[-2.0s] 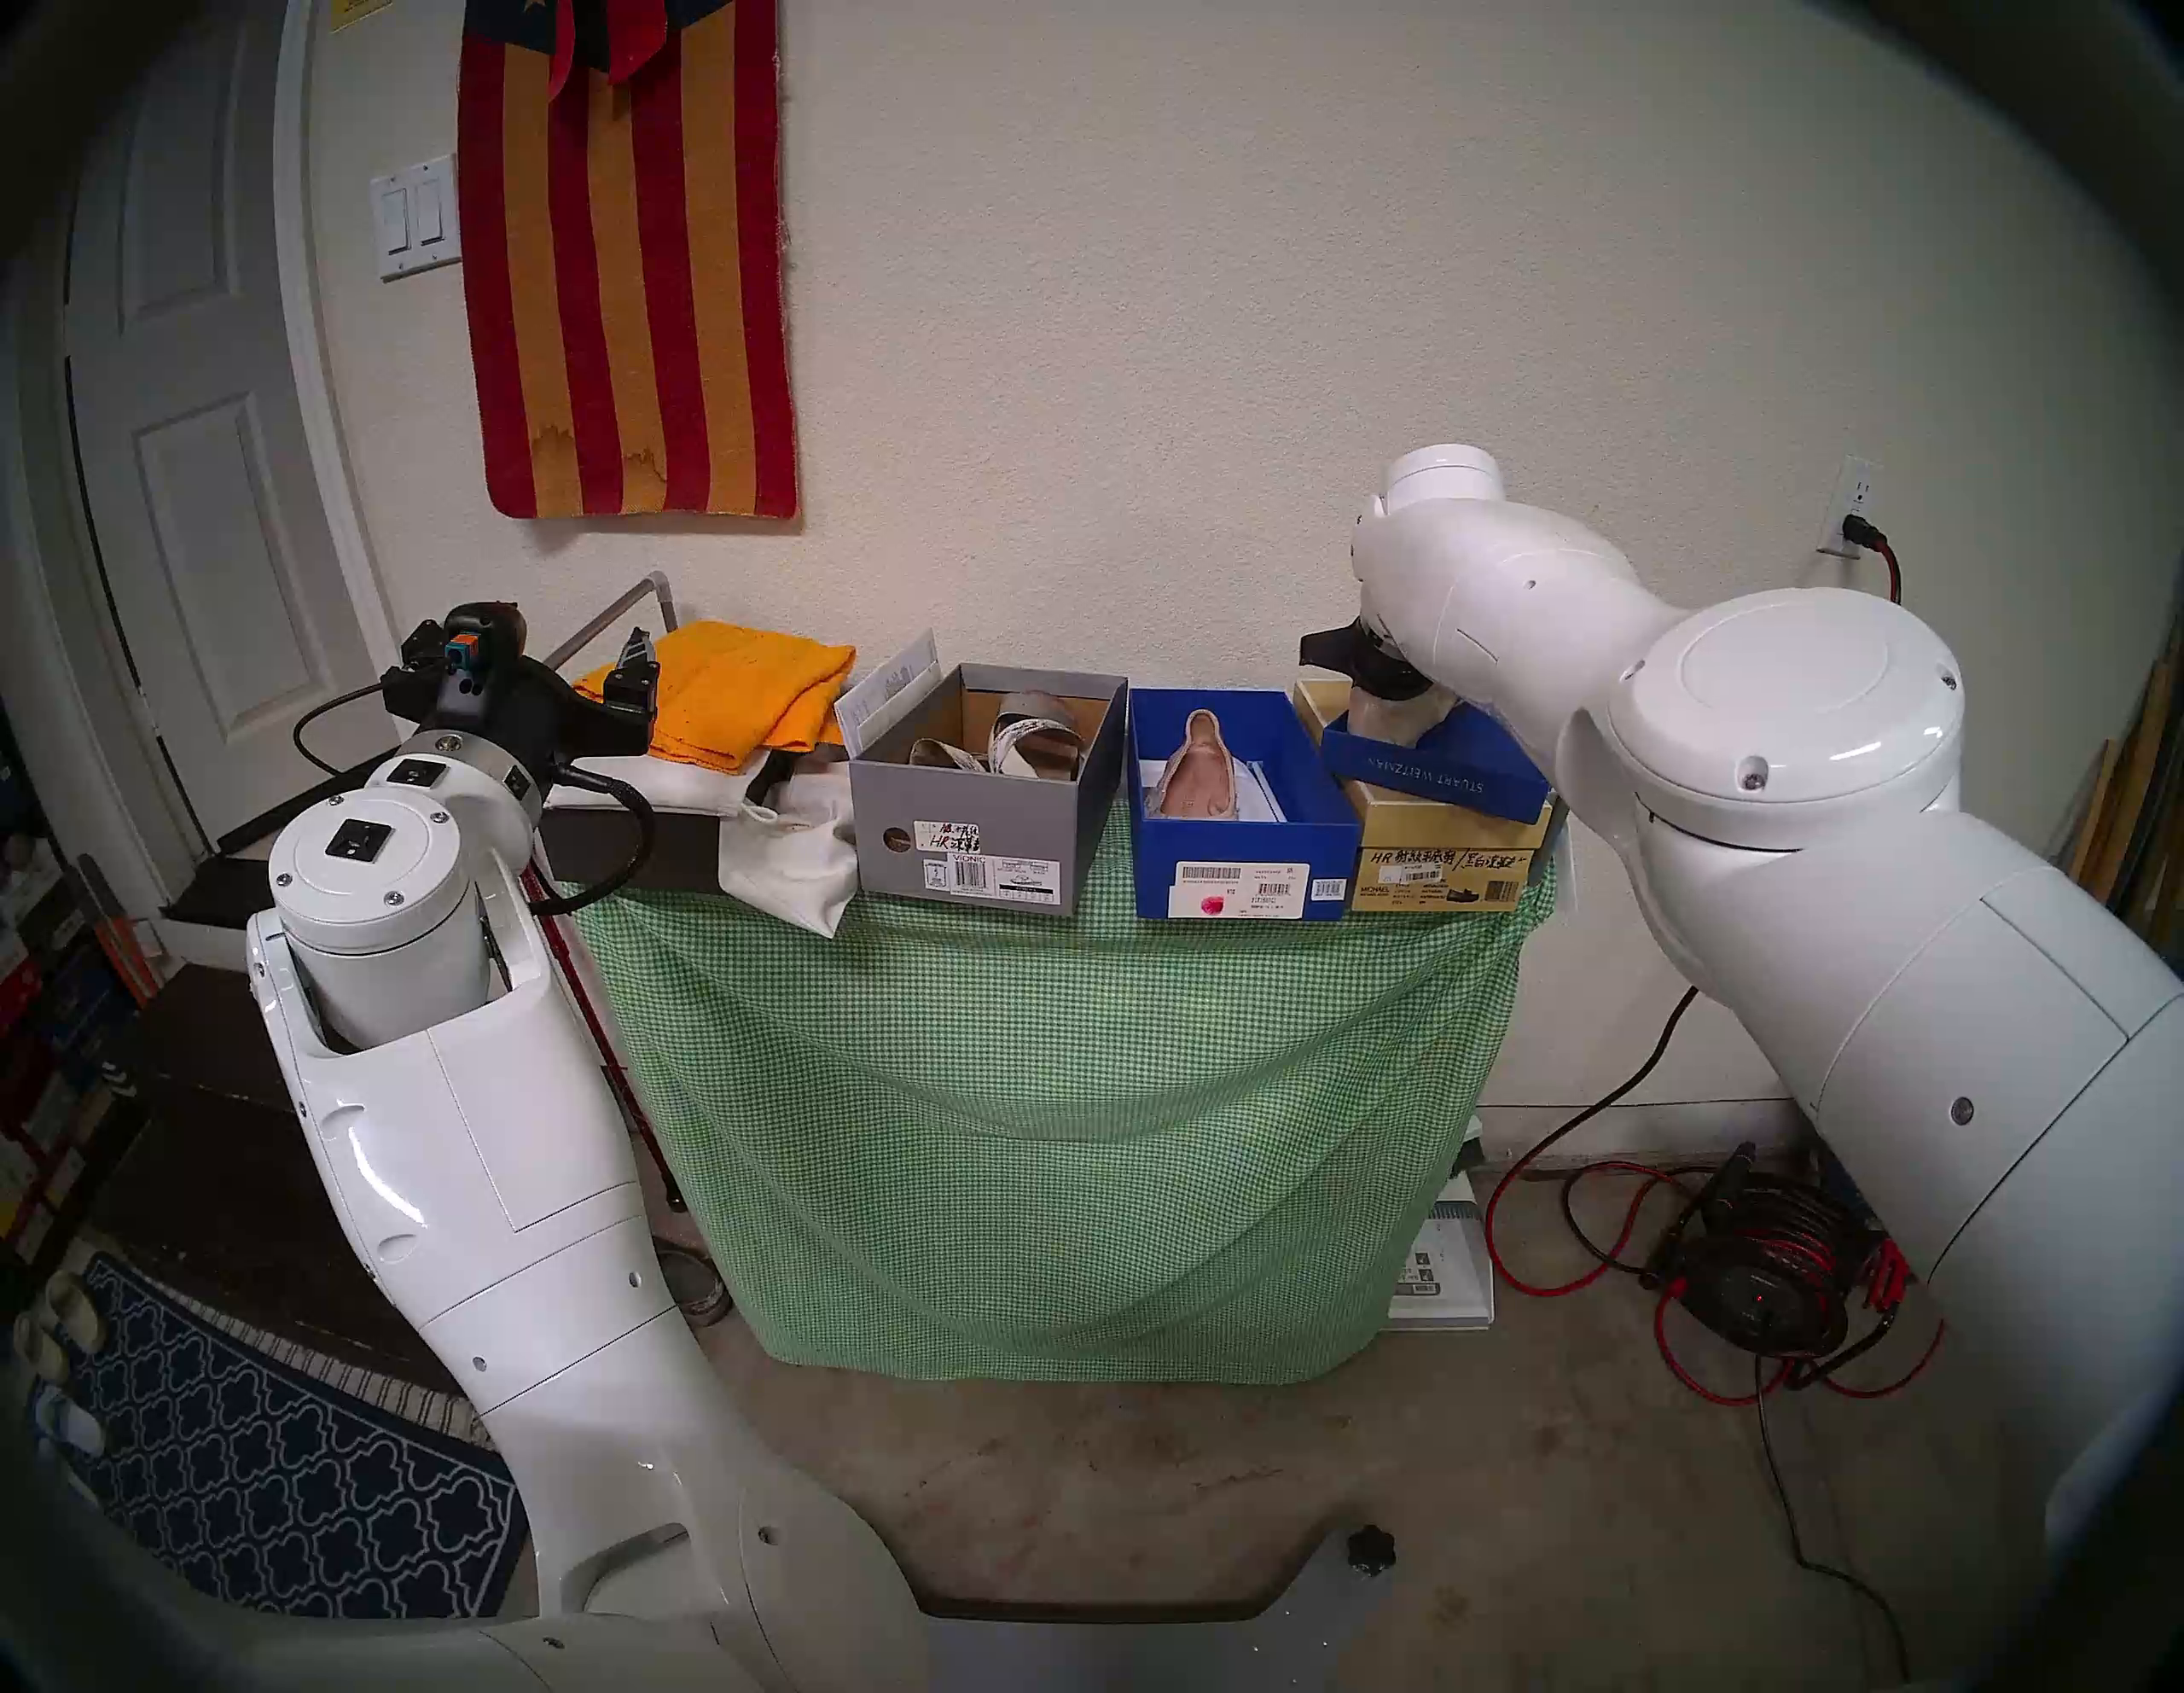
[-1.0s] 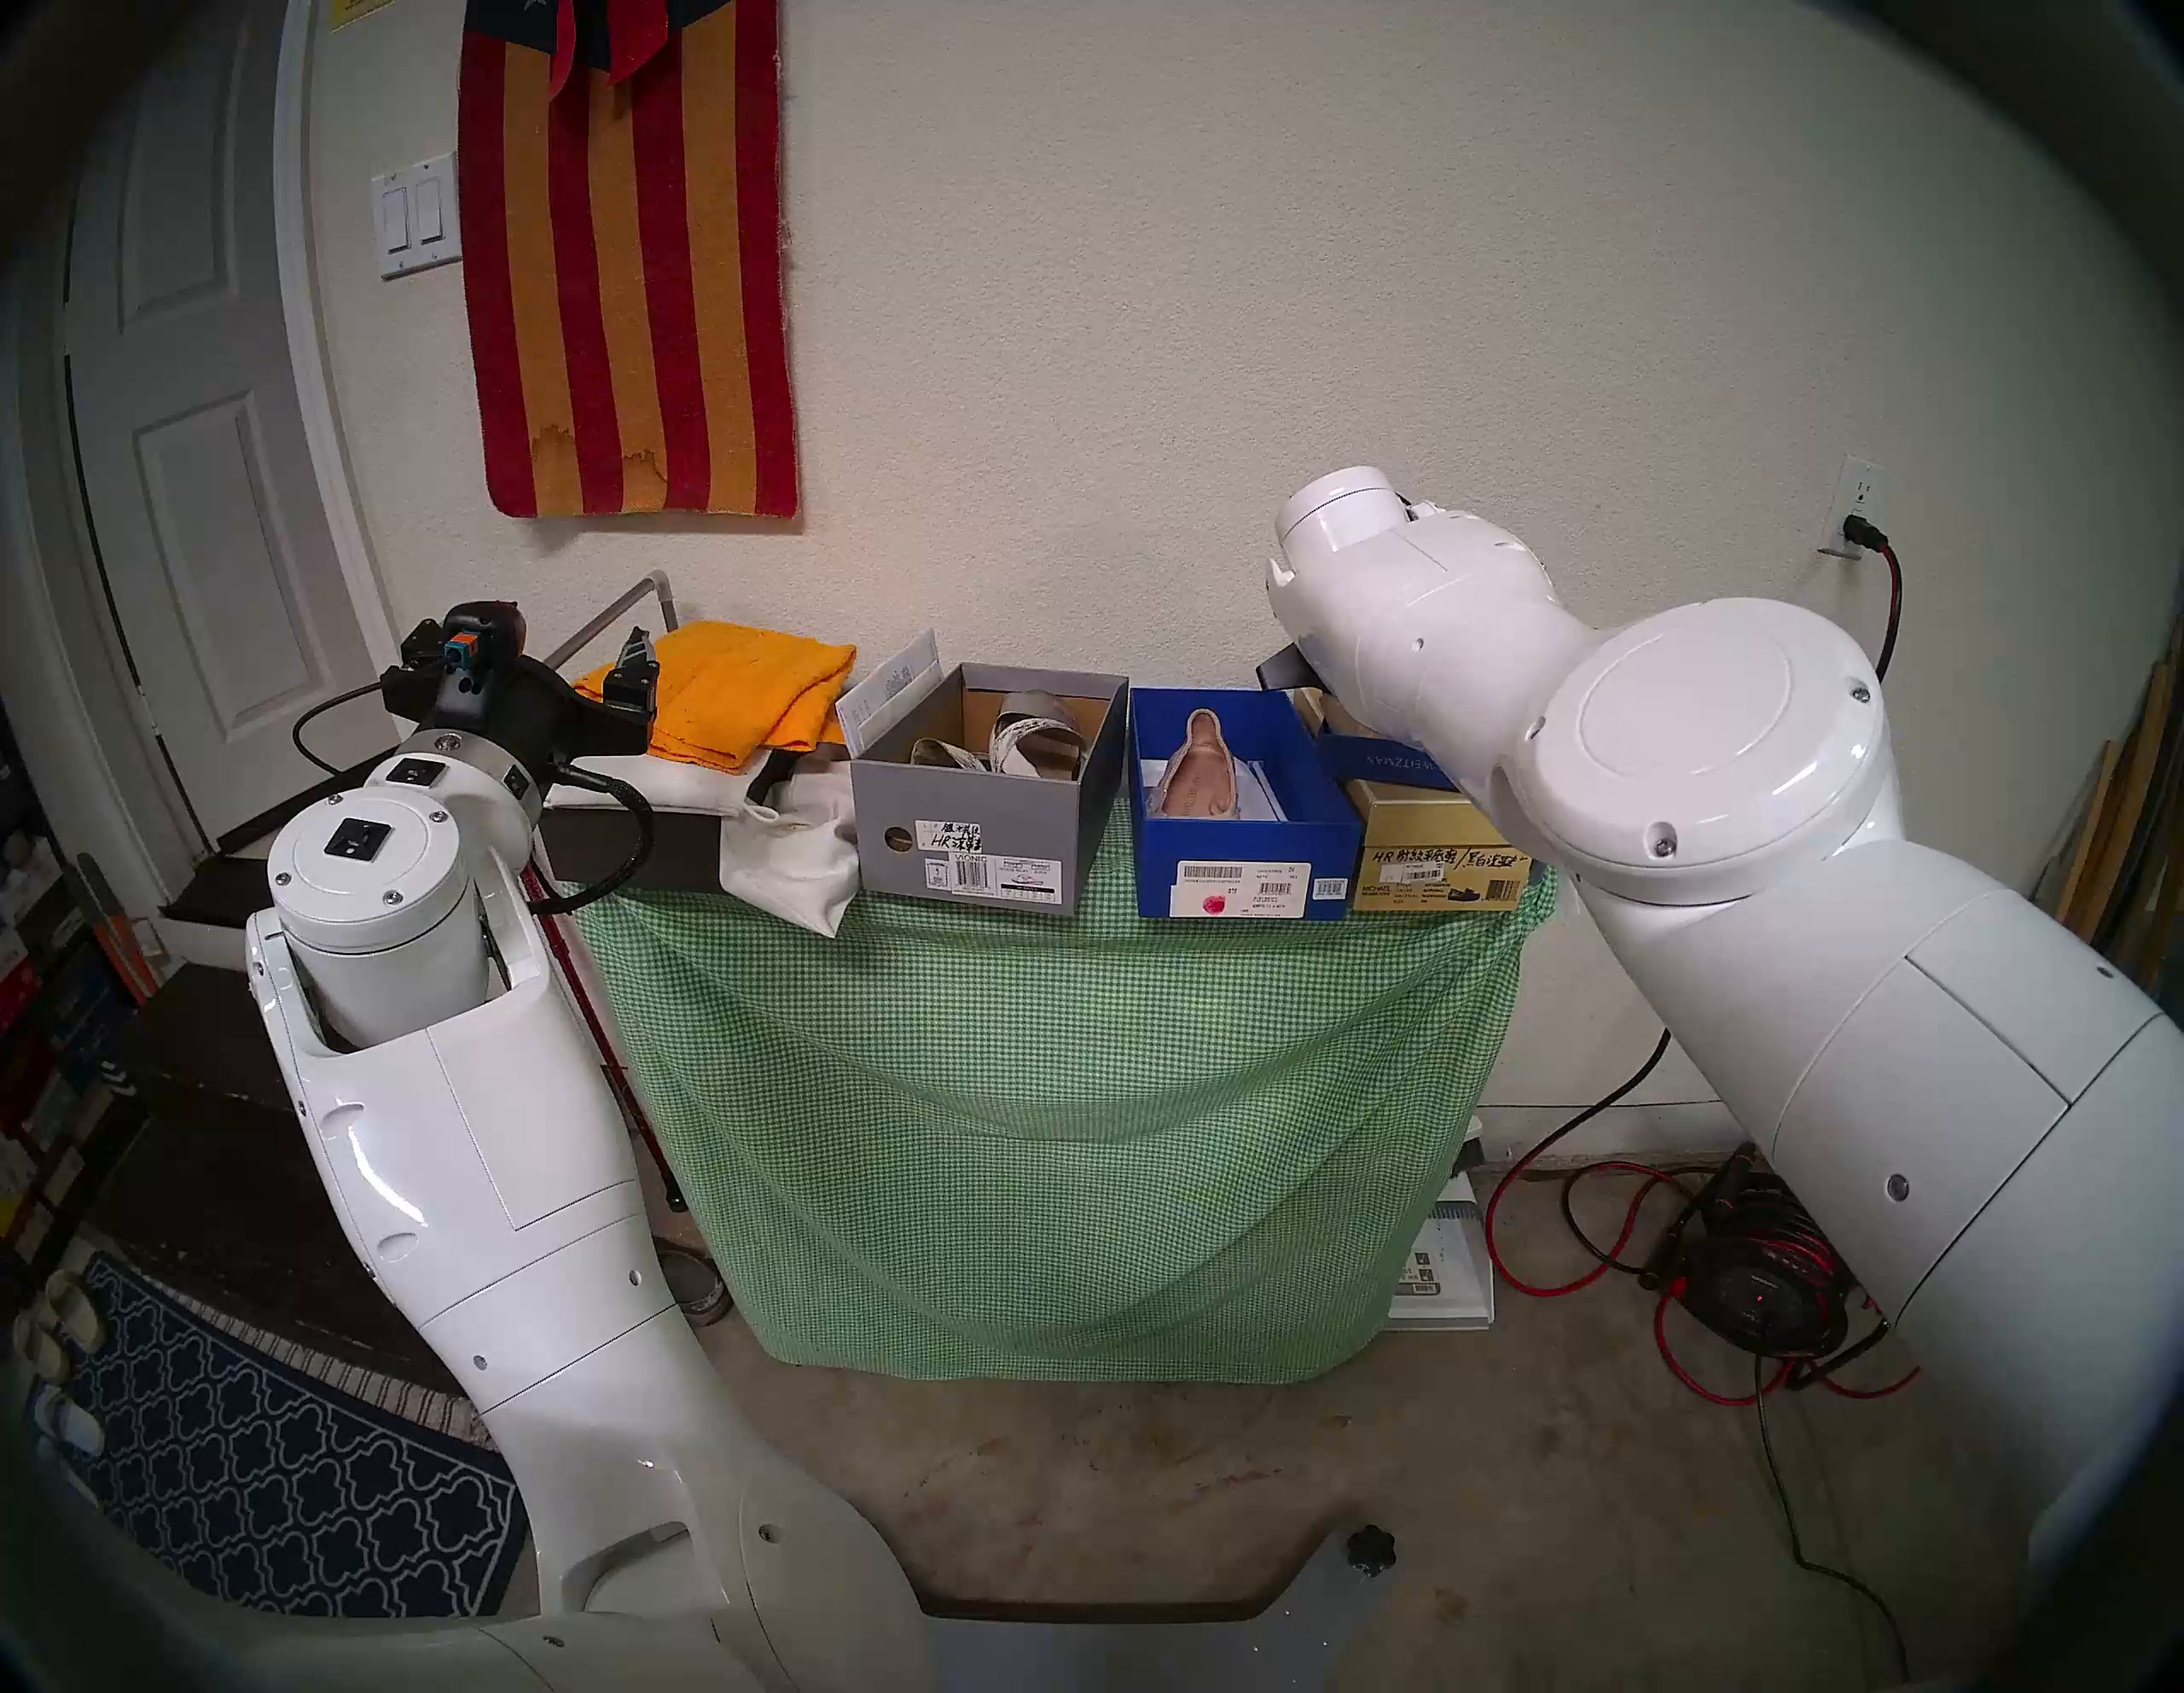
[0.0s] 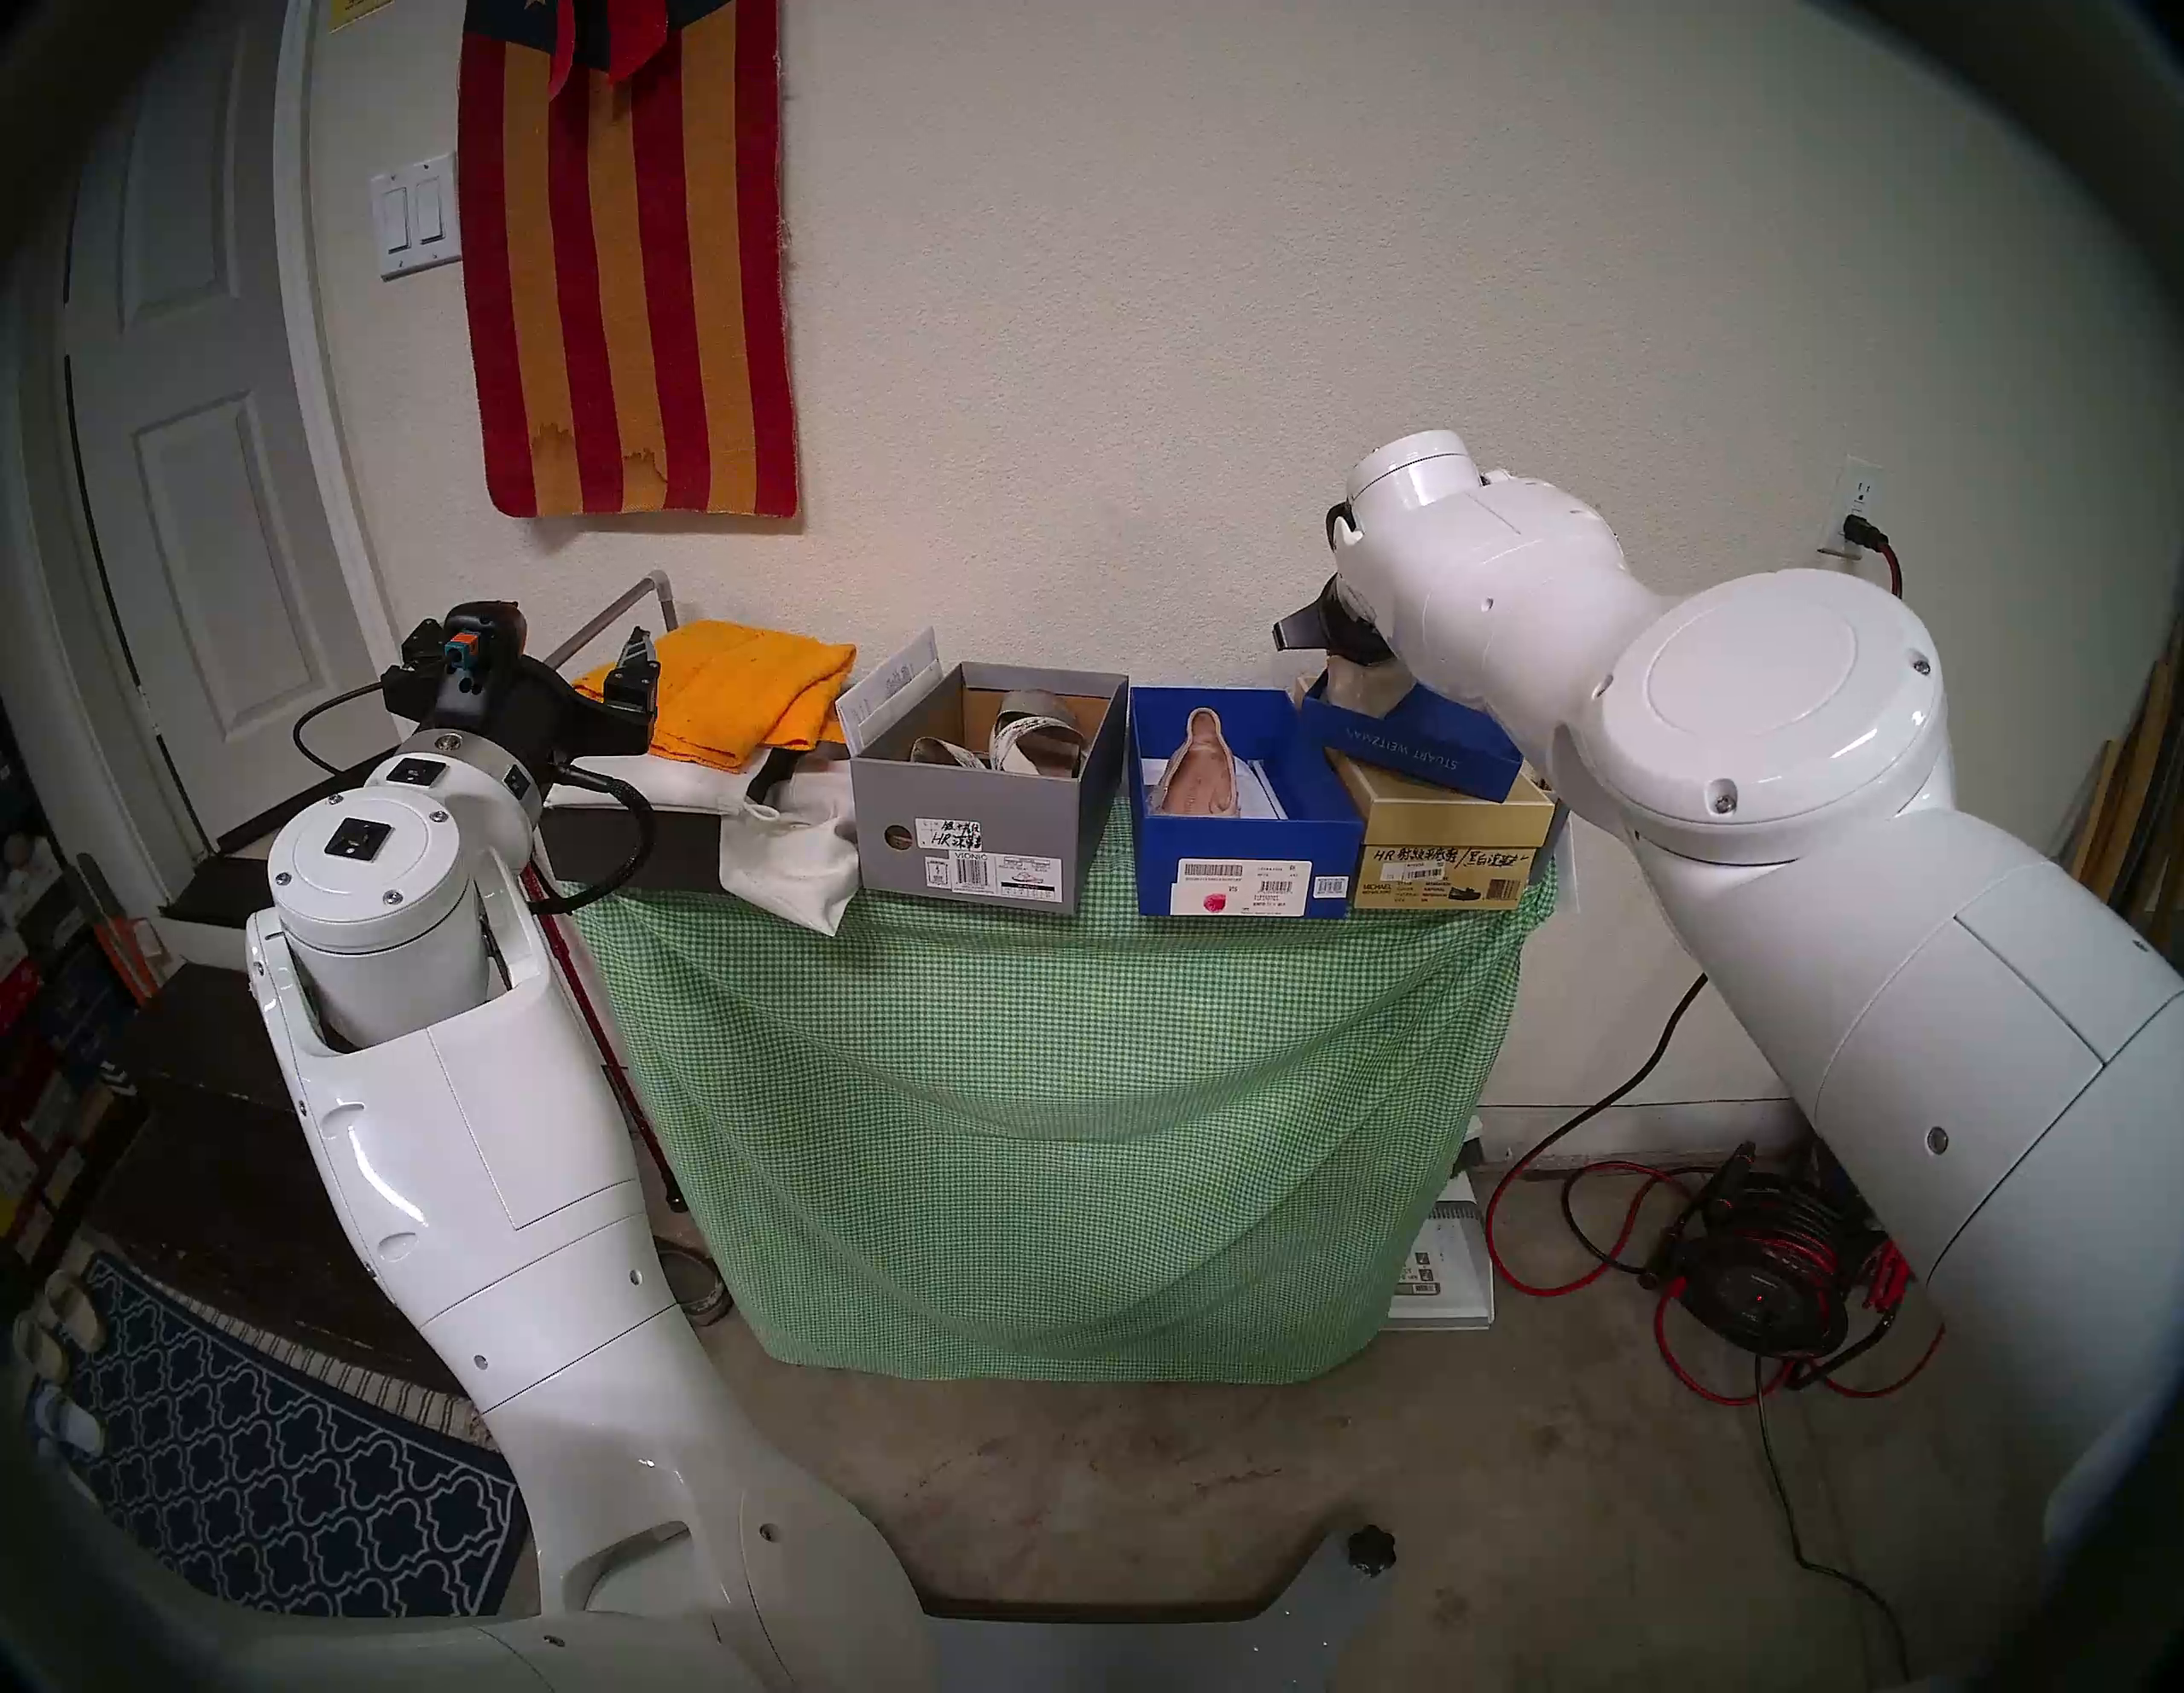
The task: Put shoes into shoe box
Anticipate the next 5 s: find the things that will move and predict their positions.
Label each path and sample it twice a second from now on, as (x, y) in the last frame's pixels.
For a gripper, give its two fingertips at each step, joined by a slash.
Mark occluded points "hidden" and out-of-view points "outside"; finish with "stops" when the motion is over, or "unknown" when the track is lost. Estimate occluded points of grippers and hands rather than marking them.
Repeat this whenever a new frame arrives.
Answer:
beige shoe: (1379, 683) (1398, 689) (1418, 696) (1433, 700) (1442, 700) (1443, 700) (1441, 689) (1444, 677) (1448, 666) (1450, 634) (1450, 572)
blue shoe box lid: (1416, 727) (1436, 732) (1456, 738) (1470, 740) (1476, 738) (1478, 737) (1472, 735) (1467, 729) stops
robot's right gripper: (1349, 654)/(1343, 656) (1354, 631)/(1348, 633) (1369, 669)/(1364, 670) (1453, 688)/(1373, 704) (1450, 682)/(1373, 702) (1410, 686)/(1398, 690) (1412, 677)/(1403, 680) (1444, 628)/(1441, 629) (1465, 611)/(1462, 611) (1452, 617)/(1449, 618) (1440, 540)/(1437, 541)

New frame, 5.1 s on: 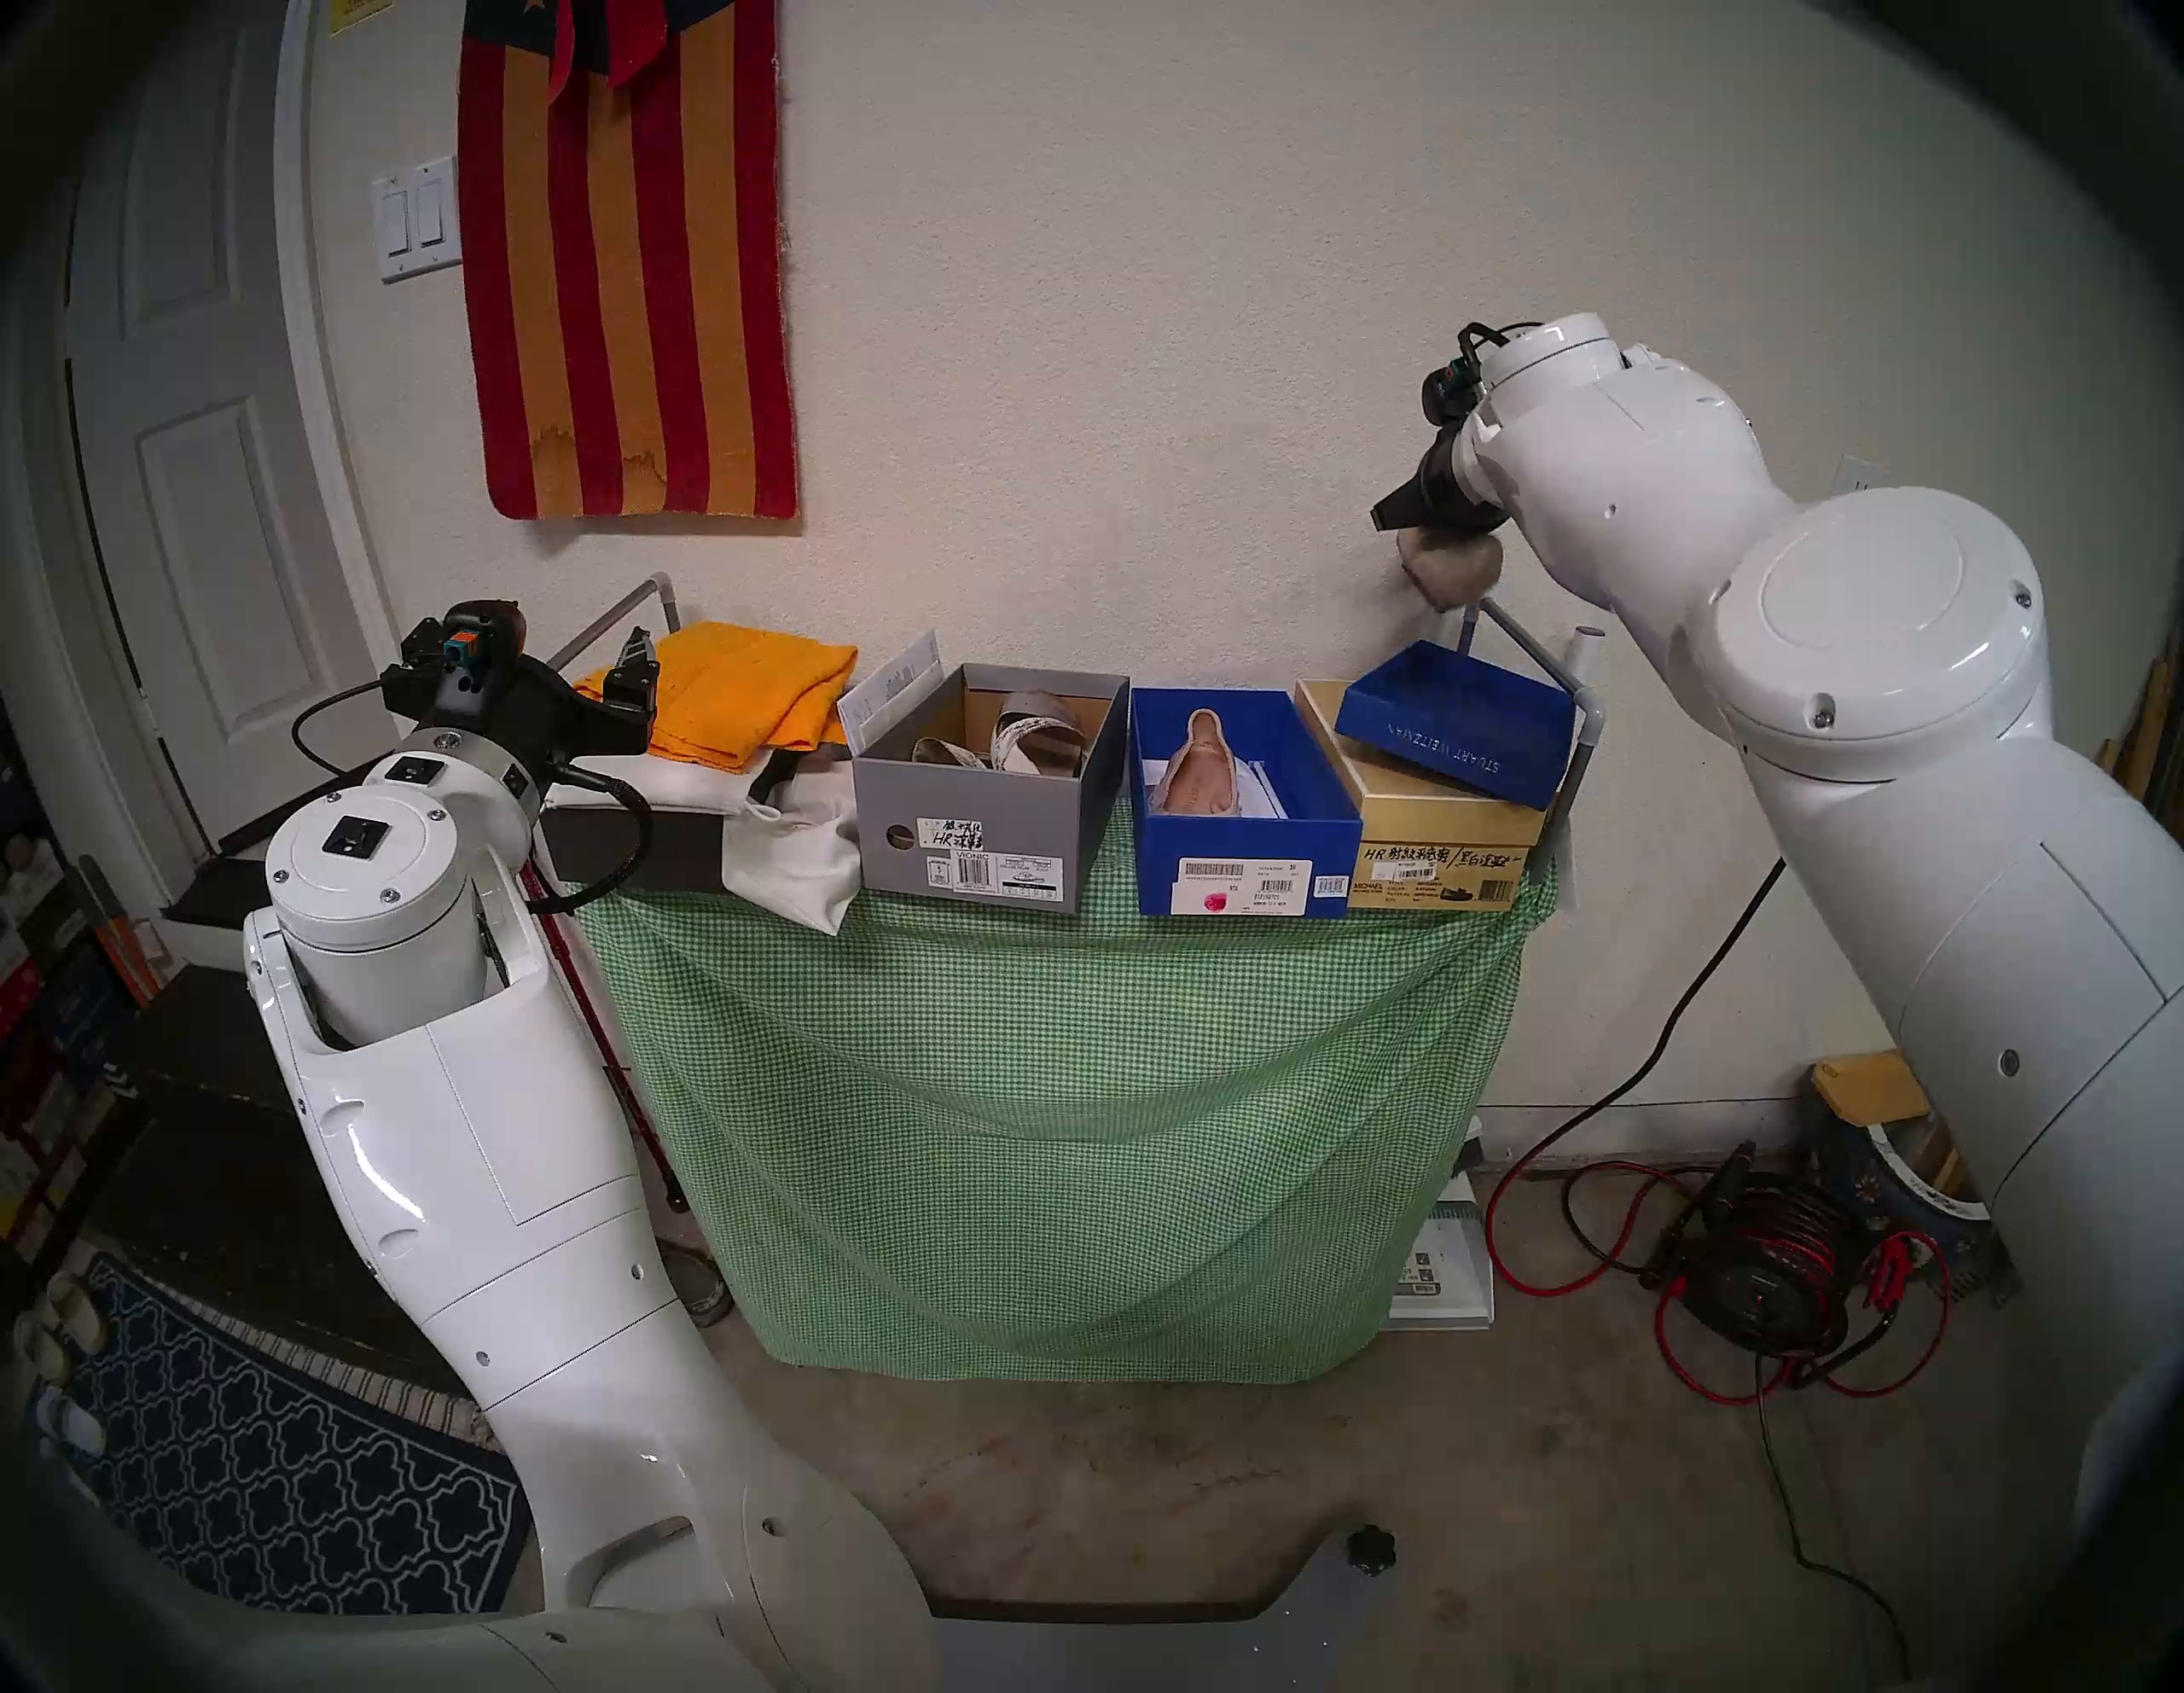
beige shoe: (1450, 560) (1420, 563) (1366, 621) (1326, 659) (1285, 670) (1246, 695) (1244, 734) (1240, 755) (1253, 762) stops
robot's right gripper: (1434, 523)/(1431, 524) (1406, 516)/(1403, 517) (1336, 570)/(1333, 571) (1304, 647)/(1301, 648) (1258, 645)/(1256, 647) (1209, 662)/(1206, 663) (1229, 740)/(1226, 741) (1201, 811)/(1199, 812) (1230, 792)/(1164, 819) (1246, 715)/(1171, 745) (1246, 668)/(1170, 699)

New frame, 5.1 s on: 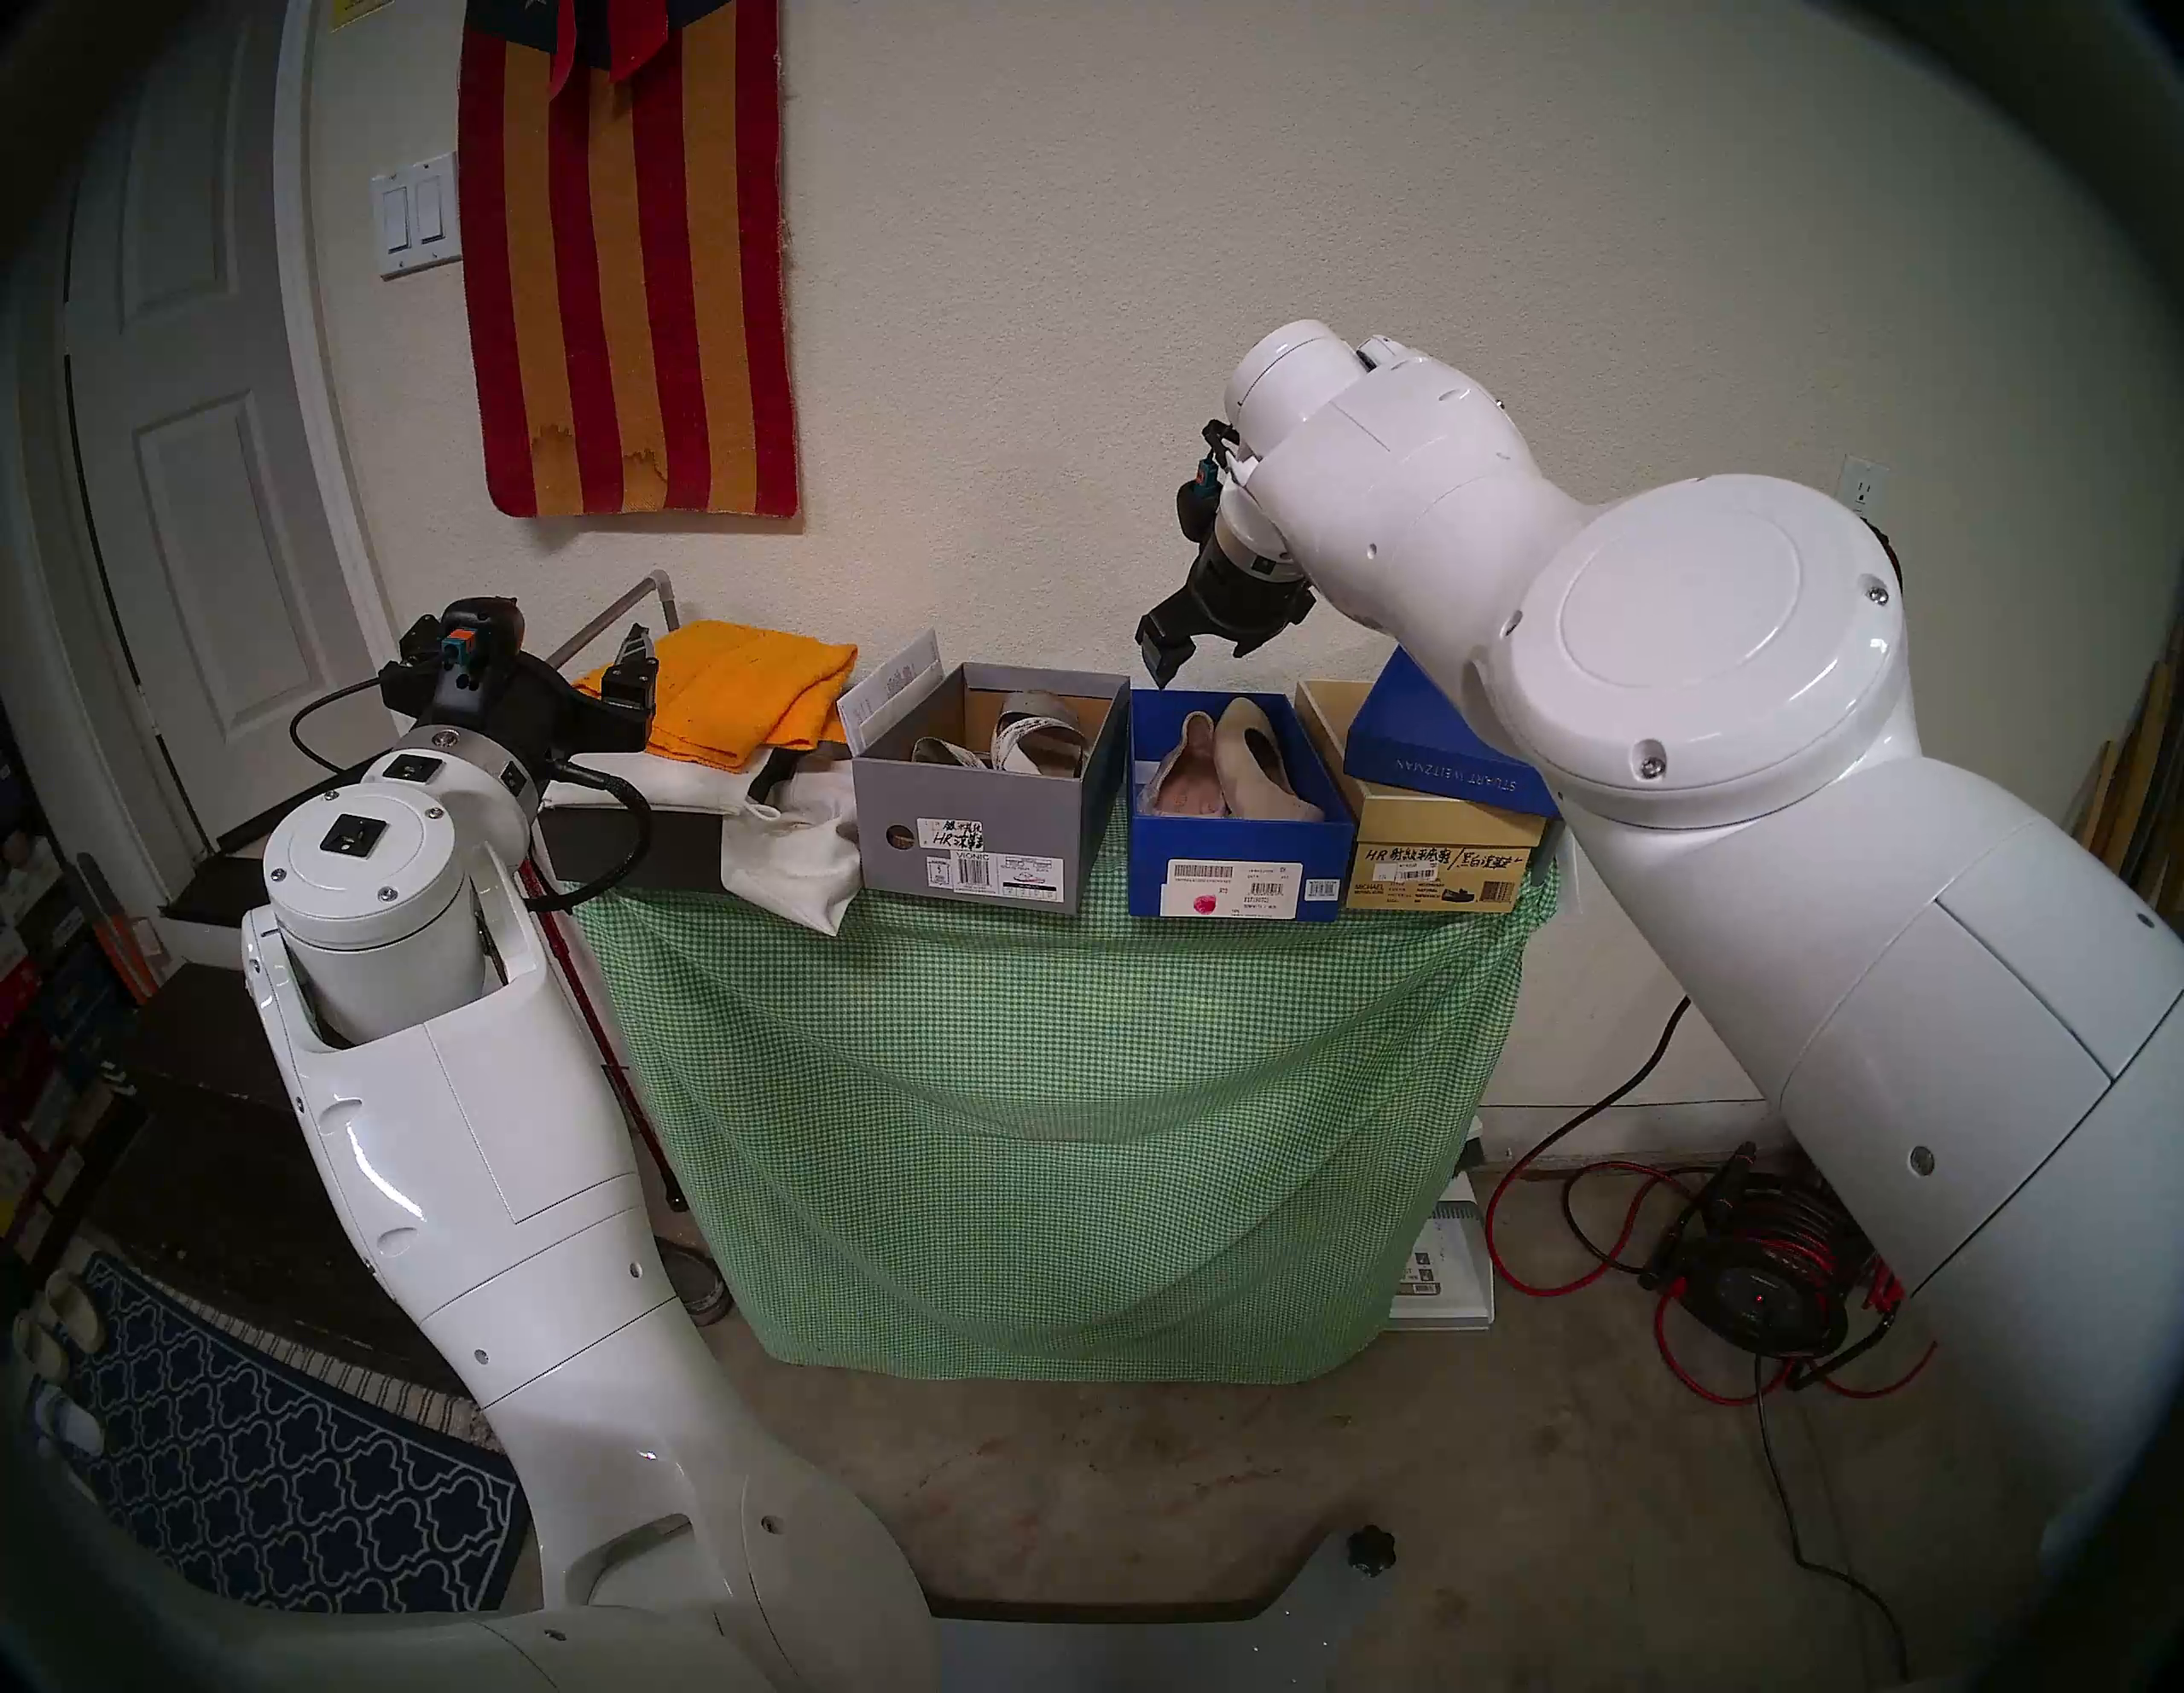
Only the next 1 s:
robot's right gripper: (1244, 660)/(1168, 690) (1259, 595)/(1183, 618) (1329, 583)/(1252, 603)

